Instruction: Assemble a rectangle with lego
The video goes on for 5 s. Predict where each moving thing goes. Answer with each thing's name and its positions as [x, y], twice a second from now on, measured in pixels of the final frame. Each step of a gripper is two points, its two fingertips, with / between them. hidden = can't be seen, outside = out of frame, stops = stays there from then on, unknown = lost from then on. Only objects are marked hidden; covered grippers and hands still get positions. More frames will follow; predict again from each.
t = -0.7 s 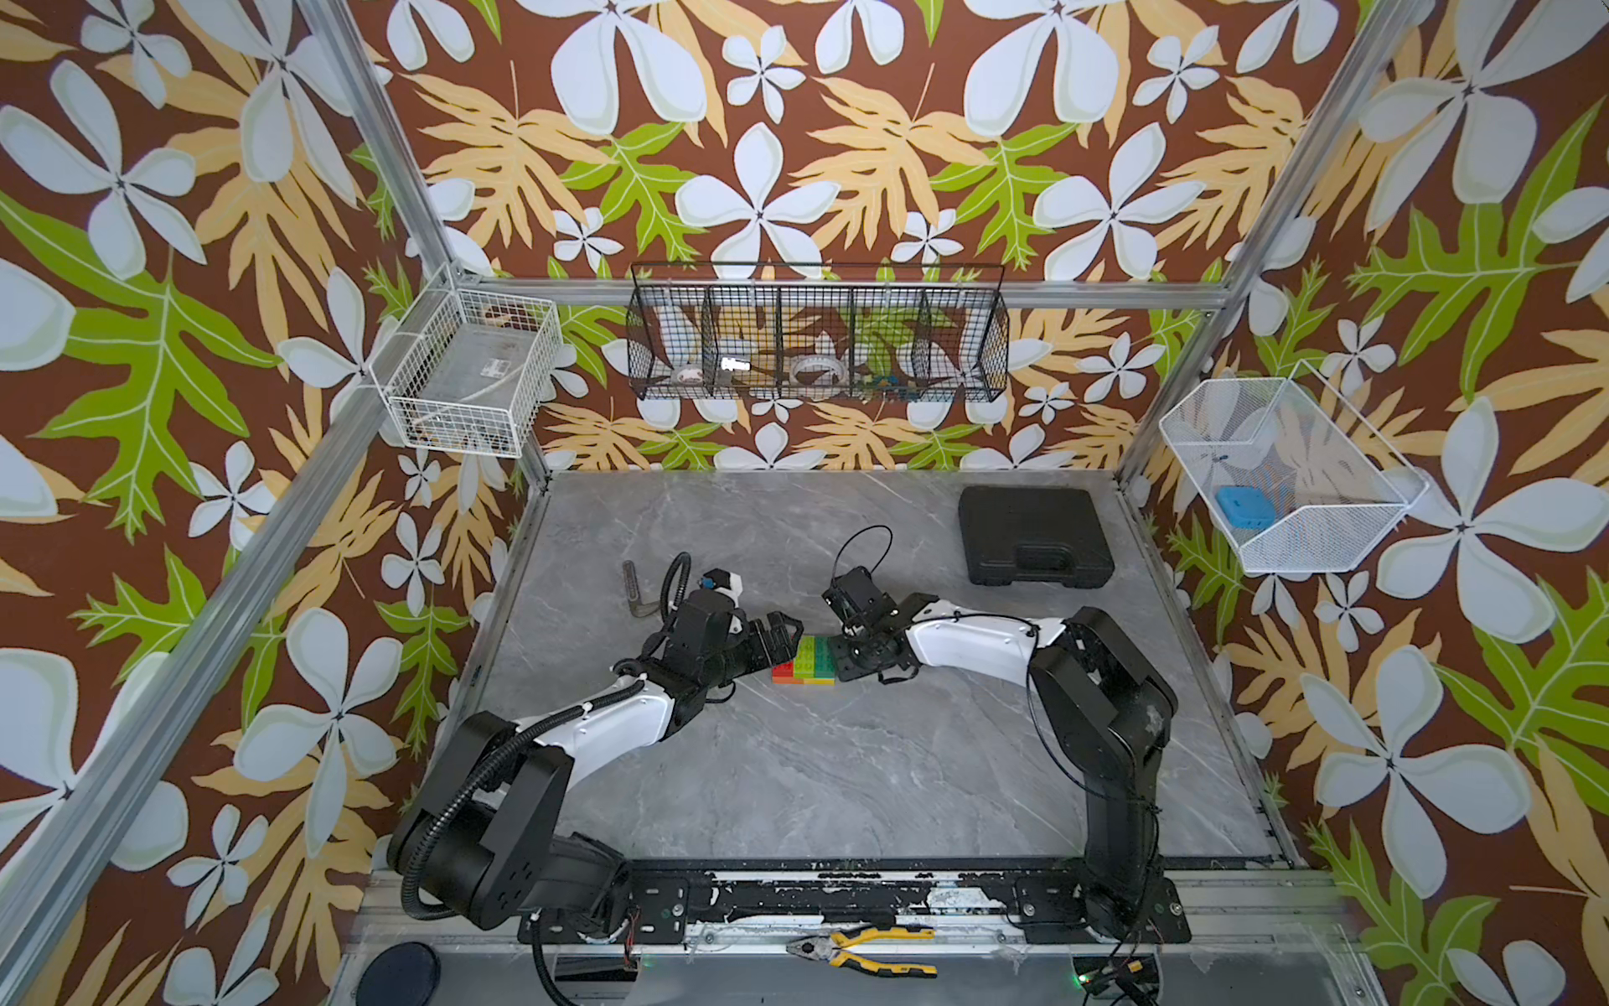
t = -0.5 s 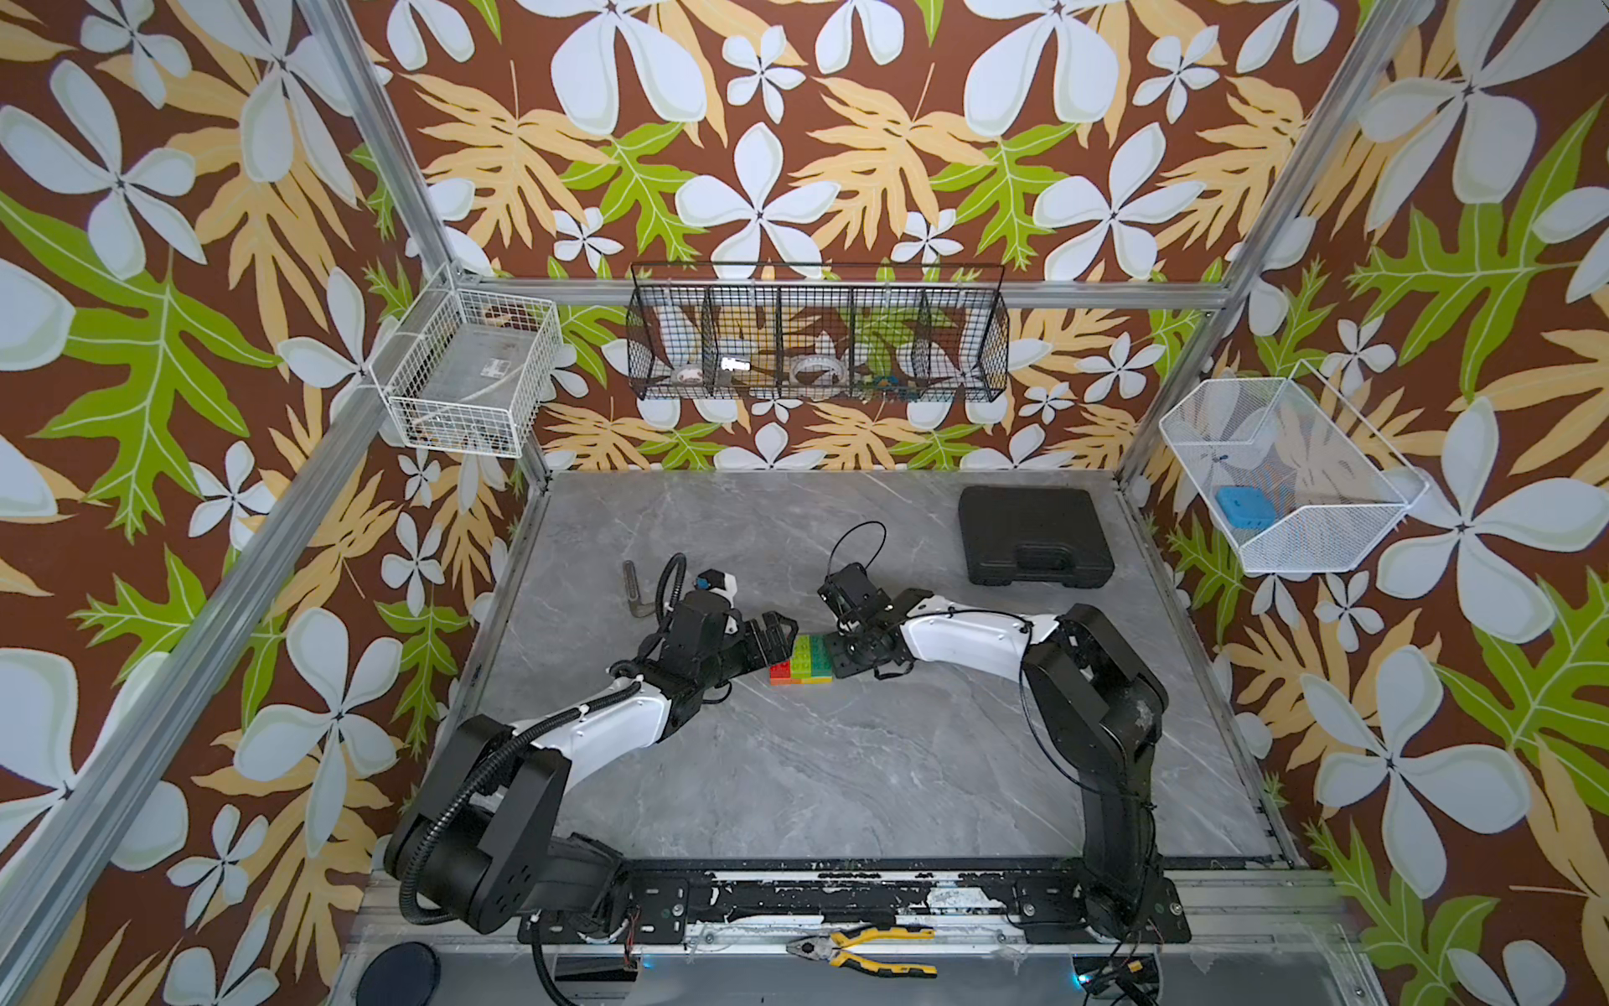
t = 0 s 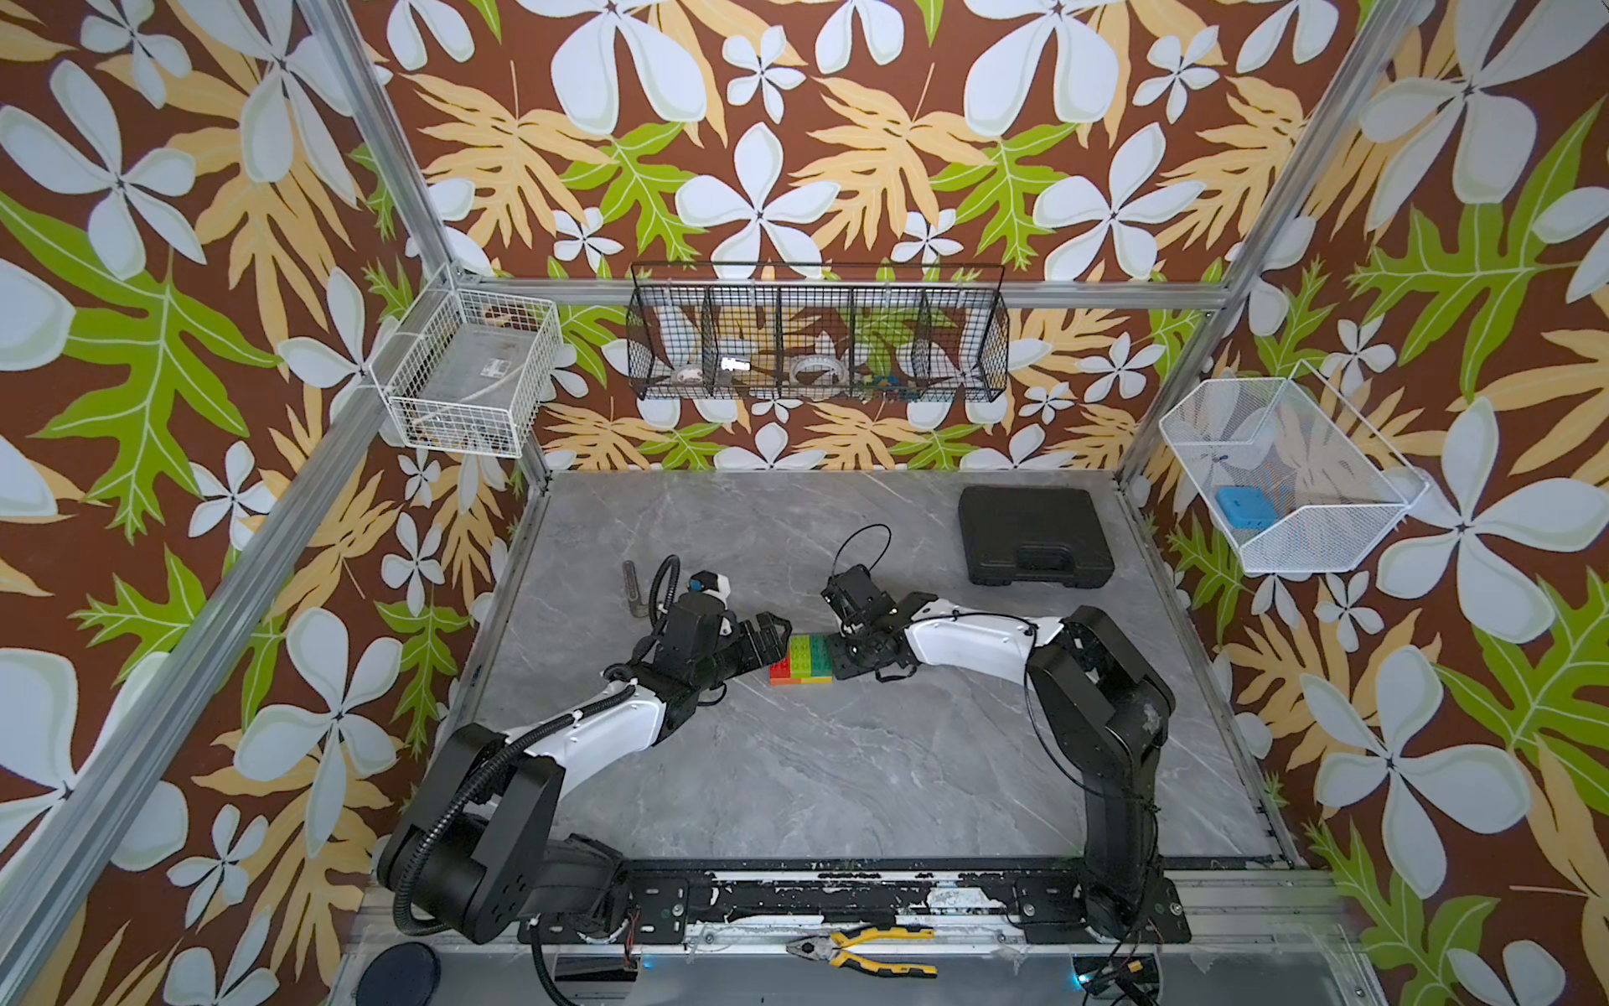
robot's left gripper: [742, 643]/[788, 626] [728, 634]/[777, 618] [633, 612]/[695, 591] [561, 638]/[627, 603] [561, 646]/[626, 617] [572, 626]/[637, 601] stops
robot's right gripper: [834, 662]/[854, 656] [850, 647]/[873, 642] [976, 578]/[1013, 581] [1065, 572]/[1116, 584] [1062, 619]/[1107, 630] [1051, 615]/[1096, 621] [1041, 617]/[1094, 623] [1041, 608]/[1106, 619] stops

